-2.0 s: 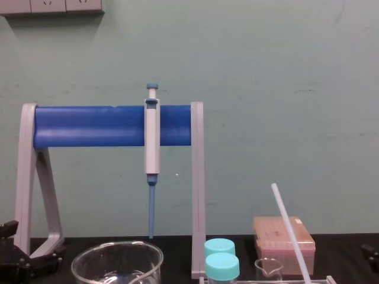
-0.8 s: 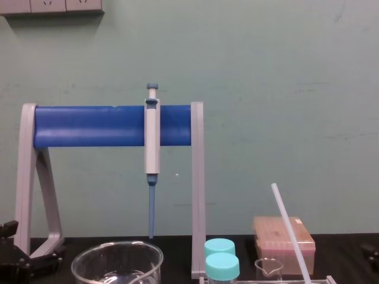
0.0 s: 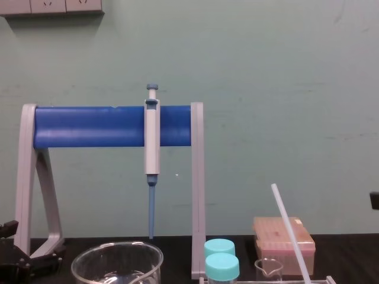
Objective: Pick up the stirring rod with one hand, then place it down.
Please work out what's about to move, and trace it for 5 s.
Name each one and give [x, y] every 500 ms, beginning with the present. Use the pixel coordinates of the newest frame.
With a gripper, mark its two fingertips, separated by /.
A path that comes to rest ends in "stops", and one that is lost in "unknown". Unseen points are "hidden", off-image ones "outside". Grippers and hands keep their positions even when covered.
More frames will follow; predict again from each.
white stirring rod: [302, 264] [302, 264] [302, 264] [302, 264] [302, 264] [302, 264] [305, 264] [309, 258] [312, 231] [324, 189] [350, 148]
right black gripper: [378, 203]/[371, 200] [372, 193]/[351, 193] [329, 213]/[311, 215] [298, 224]/[284, 227] [281, 225]/[268, 227] [273, 224]/[260, 226] [281, 228]/[270, 230] [279, 223]/[278, 222] [281, 196]/[280, 195] [294, 153]/[293, 152] [322, 113]/[321, 112]

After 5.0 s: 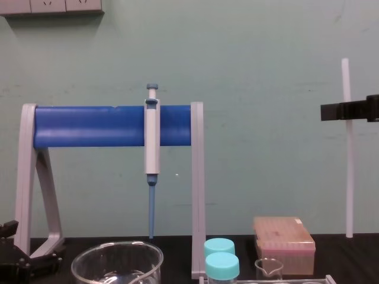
white stirring rod: [350, 148] [349, 150] [349, 151] [349, 151] [349, 151] [349, 151] [349, 151] [339, 148] [323, 170] [313, 201] [306, 228]
right black gripper: [322, 113]/[321, 112] [321, 114]/[320, 114] [321, 115]/[319, 114] [320, 115]/[319, 115] [320, 115]/[319, 115] [320, 115]/[319, 115] [320, 115]/[319, 115] [311, 113]/[310, 112] [294, 135]/[293, 135] [283, 165]/[284, 164] [275, 192]/[278, 190]

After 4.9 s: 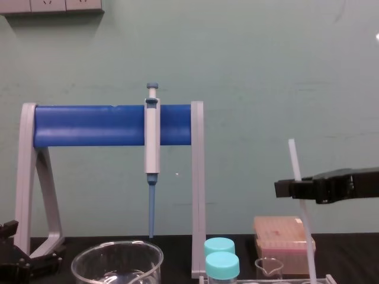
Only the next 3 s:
white stirring rod: [307, 225] [305, 236] [304, 247] [304, 253] [303, 260] [303, 263] [303, 264]
right black gripper: [275, 190]/[278, 188] [274, 200]/[278, 198] [273, 211]/[277, 208] [270, 218]/[277, 214] [267, 218]/[285, 212] [294, 218]/[307, 210] [338, 219]/[337, 212]

